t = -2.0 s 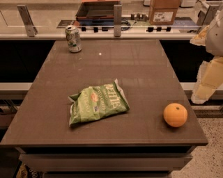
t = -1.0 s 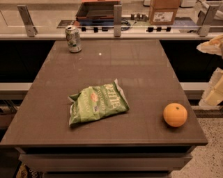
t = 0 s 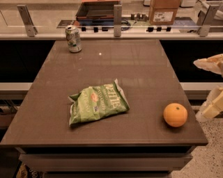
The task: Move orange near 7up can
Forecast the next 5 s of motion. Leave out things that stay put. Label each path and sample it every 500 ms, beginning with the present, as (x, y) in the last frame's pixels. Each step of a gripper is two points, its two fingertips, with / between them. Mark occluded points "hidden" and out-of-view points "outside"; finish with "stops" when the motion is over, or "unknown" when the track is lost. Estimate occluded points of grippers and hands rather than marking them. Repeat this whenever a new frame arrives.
orange: (175, 115) (175, 115) (175, 115) (175, 115) (175, 115) (175, 115) (175, 115) (175, 115) (174, 115) (174, 113) (174, 108)
robot gripper: (194, 63)/(199, 119) (192, 70)/(195, 125) (189, 78)/(193, 129) (182, 83)/(187, 134) (175, 86)/(182, 137) (170, 89)/(177, 138) (166, 94)/(171, 134) (163, 102)/(166, 125) (162, 103)/(165, 123) (161, 102)/(164, 121) (161, 97)/(163, 116)

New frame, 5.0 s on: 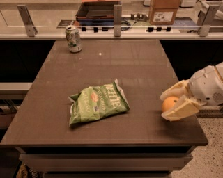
orange: (174, 108) (168, 89) (159, 77) (150, 68) (144, 61) (135, 50) (122, 43) (112, 42) (102, 40) (95, 40) (94, 43)
robot gripper: (161, 97)/(163, 116) (156, 79)/(156, 95) (149, 67)/(147, 82) (140, 59)/(137, 72) (136, 51)/(132, 64) (128, 41)/(122, 51) (115, 35)/(109, 43) (105, 34)/(99, 41) (95, 33)/(90, 39) (88, 33)/(84, 39) (87, 36)/(83, 42)

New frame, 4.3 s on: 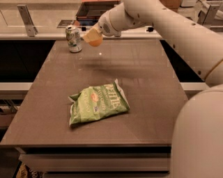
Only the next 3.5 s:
orange: (95, 39) (94, 42) (94, 45) (93, 48) (92, 49) stops
robot gripper: (88, 32)/(84, 38) (87, 35)/(83, 41) (87, 38)/(83, 44) (86, 41)/(82, 47) (86, 43)/(82, 49) (85, 44)/(82, 51) stops

